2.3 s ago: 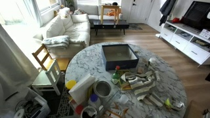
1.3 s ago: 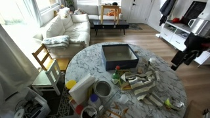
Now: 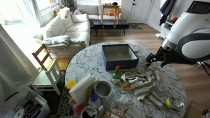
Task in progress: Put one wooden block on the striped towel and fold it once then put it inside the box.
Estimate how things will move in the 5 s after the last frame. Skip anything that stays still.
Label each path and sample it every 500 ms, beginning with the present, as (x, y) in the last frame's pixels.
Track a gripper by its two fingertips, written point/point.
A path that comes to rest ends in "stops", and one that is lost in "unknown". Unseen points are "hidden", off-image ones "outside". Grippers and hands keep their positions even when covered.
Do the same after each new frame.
wooden block: (140, 70) (140, 70) (140, 70) (140, 70) (140, 70) (141, 71) (143, 69) (146, 69) (151, 80) (150, 85) (147, 83)
gripper: (161, 66)/(148, 66) (153, 70)/(142, 69) (148, 70)/(137, 70) (146, 69)/(137, 69) (145, 71)/(137, 71) (143, 73)/(138, 72) (143, 69)/(138, 68) (148, 70)/(143, 70) (153, 81)/(147, 82) (151, 84)/(146, 85) (146, 82)/(141, 82)

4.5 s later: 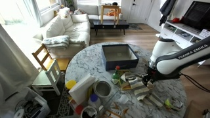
wooden block: (150, 85) (146, 82) (144, 82) (142, 81) (142, 81) (142, 81) (142, 81) (142, 81) (142, 81) (142, 81) hidden
gripper: (150, 84)/(146, 85) (146, 82)/(141, 82) (145, 83)/(140, 83) (146, 75)/(136, 75) (140, 76)/(130, 75) (135, 78)/(125, 74) (128, 77)/(124, 73) (126, 77)/(121, 73) (124, 76)/(122, 74) (125, 73)/(125, 73) (136, 71)/(135, 71)

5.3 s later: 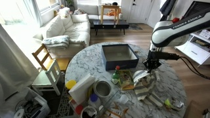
striped towel: (146, 87) (148, 90) (147, 91) (147, 91) (147, 91) (146, 91) (146, 91) (147, 91) (147, 90) (147, 86) (145, 75)
gripper: (149, 74)/(149, 74) (160, 82)/(160, 82) (154, 87)/(154, 87) (155, 85)/(150, 86) (161, 76)/(150, 79) (153, 78)/(141, 77) (150, 83)/(139, 81) (147, 86)/(137, 84) (145, 84)/(139, 84) (149, 77)/(143, 77) (149, 63)/(143, 63)

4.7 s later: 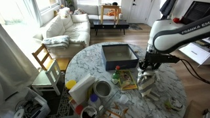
striped towel: (147, 83) (144, 70) (142, 63) (136, 46) (128, 39) (123, 42) (122, 50) (122, 56) stops
gripper: (150, 73)/(143, 73) (148, 57)/(141, 57) (148, 54)/(141, 54) (143, 32)/(137, 32) (132, 22)/(126, 21) (126, 36)/(121, 35) (126, 47)/(121, 47) (127, 54)/(122, 54) (128, 52)/(120, 52) (132, 41)/(123, 41) (140, 36)/(130, 38)

